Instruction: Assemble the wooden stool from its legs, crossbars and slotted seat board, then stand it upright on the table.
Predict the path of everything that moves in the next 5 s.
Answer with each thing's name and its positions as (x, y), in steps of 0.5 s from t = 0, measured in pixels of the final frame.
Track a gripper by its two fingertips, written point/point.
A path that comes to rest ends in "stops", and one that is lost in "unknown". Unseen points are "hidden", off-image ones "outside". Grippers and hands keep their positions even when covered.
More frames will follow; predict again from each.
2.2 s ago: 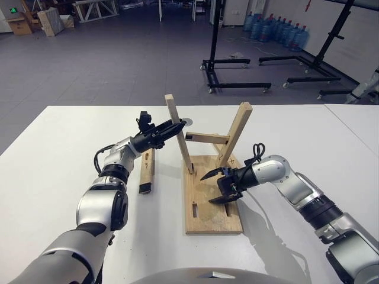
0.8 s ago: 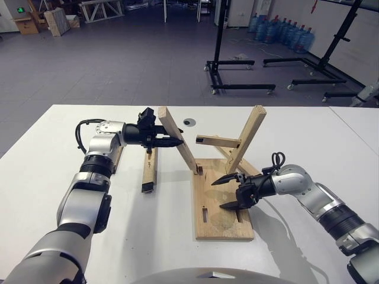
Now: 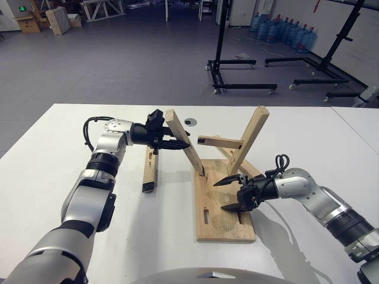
wooden stool leg: (186, 144) (189, 143) (192, 143) (194, 142) (198, 141) (200, 142) (200, 142) (201, 142) (201, 143) (200, 143) (197, 142)
wooden leg marked 2: (247, 140) (248, 141) (248, 142) (249, 143) (250, 143) (253, 140) (253, 140) (254, 141) (255, 141) (253, 141) (250, 140)
left gripper: (190, 146)/(190, 134) (194, 145)/(193, 135) (197, 143)/(197, 134) (200, 142)/(198, 133) (205, 141)/(203, 132) (207, 144)/(205, 135) (210, 145)/(205, 135) (210, 146)/(206, 135) (211, 146)/(207, 136) (209, 146)/(205, 137) (206, 146)/(202, 137)
right gripper: (221, 208)/(213, 186) (221, 209)/(213, 188) (221, 211)/(214, 188) (222, 211)/(214, 189) (223, 211)/(214, 189) (197, 191)/(195, 164) (205, 82)/(224, 53) (246, 55)/(273, 35) (287, 28)/(323, 18) (273, 66)/(303, 57) (264, 81)/(291, 72)

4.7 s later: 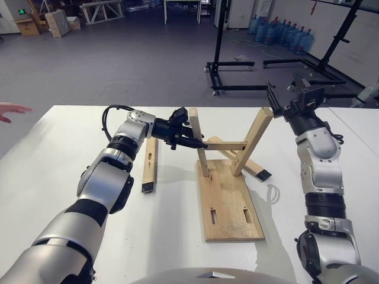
black-tipped wooden crossbar: hidden hidden hidden hidden hidden (115, 158) (115, 157) (115, 157) (113, 156) (111, 156) (142, 116)
left gripper: (208, 146)/(204, 137) (205, 146)/(201, 137) (202, 147)/(199, 137) (198, 149)/(196, 137) (161, 151)/(153, 145) (114, 156)/(97, 158) (115, 165)/(98, 165) (118, 165)/(101, 165) (117, 163)/(103, 163) (115, 162)/(105, 162) (146, 127)/(134, 125)
right gripper: (268, 82)/(295, 73) (262, 81)/(289, 72) (269, 85)/(296, 78) (275, 88)/(302, 85) (269, 120)/(295, 118) (257, 158)/(279, 158) (250, 152)/(272, 149) (248, 156)/(269, 152) (247, 156)/(267, 152) (246, 156)/(265, 153) (229, 157)/(239, 153)

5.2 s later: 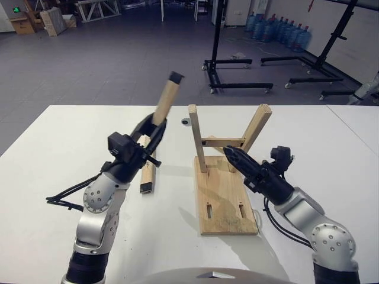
black-tipped wooden crossbar: (165, 103) (204, 137) (204, 136) (227, 159) (261, 149) (250, 131) (238, 136) (239, 135) (239, 137) stops
left gripper: (166, 119)/(154, 112) (198, 150)/(191, 139) (199, 149)/(191, 139) (192, 150)/(182, 138) (185, 149)/(173, 137) stops
right gripper: (223, 148)/(228, 146) (213, 116)/(222, 117) (213, 118)/(221, 119) (232, 141)/(239, 140) (262, 134)/(268, 131) (251, 118)/(257, 116) (237, 123)/(243, 121) (242, 121)/(247, 118) (242, 123)/(248, 120) (243, 125)/(248, 122) (243, 127)/(249, 124)

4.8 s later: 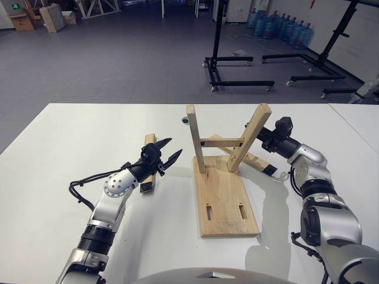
wooden stool leg: (196, 139) (196, 139) (196, 139) (195, 140) (195, 140) (195, 140) (195, 140) (194, 140) (190, 140) (185, 141) (184, 143)
wooden leg marked 2: (249, 138) (249, 138) (248, 138) (247, 138) (247, 138) (247, 138) (247, 138) (245, 138) (240, 136) (234, 133) (232, 134)
black-tipped wooden crossbar: (222, 143) (222, 143) (222, 143) (221, 143) (221, 143) (221, 143) (221, 143) (219, 143) (215, 142) (210, 142) (208, 143)
black-tipped wooden crossbar: (242, 138) (240, 140) (248, 146) (260, 158) (270, 161) (278, 158) (283, 163) (289, 146) (279, 127) (256, 142) (219, 155)
wooden leg marked 4: (243, 155) (243, 156) (248, 160) (253, 168) (262, 174) (267, 184) stops
left gripper: (182, 149)/(172, 138) (182, 149)/(171, 138) (180, 151)/(168, 142) (178, 160)/(165, 151) (179, 165)/(165, 158) (180, 169)/(166, 164) (181, 170)/(167, 166) (182, 169)/(167, 165) (179, 162)/(165, 156) (176, 146)/(161, 139) (184, 138)/(169, 131)
right gripper: (245, 125)/(250, 122) (242, 129)/(247, 126) (249, 137)/(255, 134) (262, 155)/(268, 152) (272, 160)/(279, 156) (281, 156)/(287, 149) (287, 162)/(293, 154) (292, 146)/(300, 140) (282, 129)/(291, 125) (259, 144)/(269, 139) (223, 152)/(232, 146)

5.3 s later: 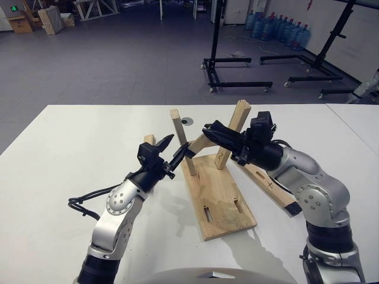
black-tipped wooden crossbar: (203, 140) (226, 137) (254, 149) (271, 157) (269, 160) stops
left gripper: (188, 142)/(174, 134) (186, 145)/(172, 137) (182, 147)/(168, 140) (179, 148)/(165, 142) (179, 148)/(165, 142) (179, 148)/(165, 142) (179, 148)/(165, 142) (179, 147)/(165, 141) (179, 147)/(166, 141) (176, 147)/(163, 141) (175, 144)/(162, 139)
right gripper: (202, 130)/(205, 125) (230, 119)/(234, 114) (256, 132)/(261, 128) (270, 141)/(276, 138) (268, 145)/(275, 142) (267, 147)/(274, 144) (266, 148)/(273, 145) (265, 149)/(272, 146) (265, 152)/(271, 149) (265, 137)/(279, 131) (266, 106)/(284, 100)

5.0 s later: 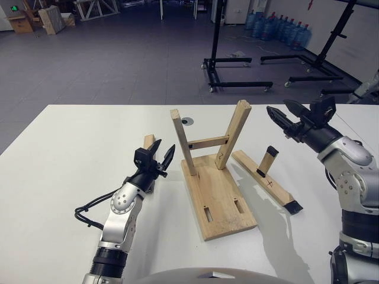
black-tipped wooden crossbar: (268, 162) (267, 162) (267, 161) (267, 160) (267, 159) (265, 160) (265, 159) (304, 131) (287, 146) (237, 124) (226, 128)
wooden leg marked 4: (266, 182) (266, 182) (266, 181) (265, 180) (264, 179) (264, 180) (264, 178) (275, 149) (246, 164) (197, 141) (190, 150)
left gripper: (175, 144)/(162, 139) (176, 144)/(162, 139) (176, 147)/(162, 142) (175, 150)/(162, 145) (175, 154)/(161, 149) (176, 155)/(163, 150) (176, 154)/(163, 149) (169, 146)/(157, 142) (184, 165)/(181, 158) (186, 140)/(179, 139) (189, 134)/(183, 135)
right gripper: (266, 106)/(284, 100) (259, 107)/(277, 100) (257, 125)/(275, 118) (260, 155)/(277, 149) (263, 185)/(279, 180) (263, 194)/(279, 187) (264, 192)/(279, 186) (277, 165)/(290, 166) (258, 192)/(267, 188) (211, 173)/(220, 164) (208, 179)/(215, 169)

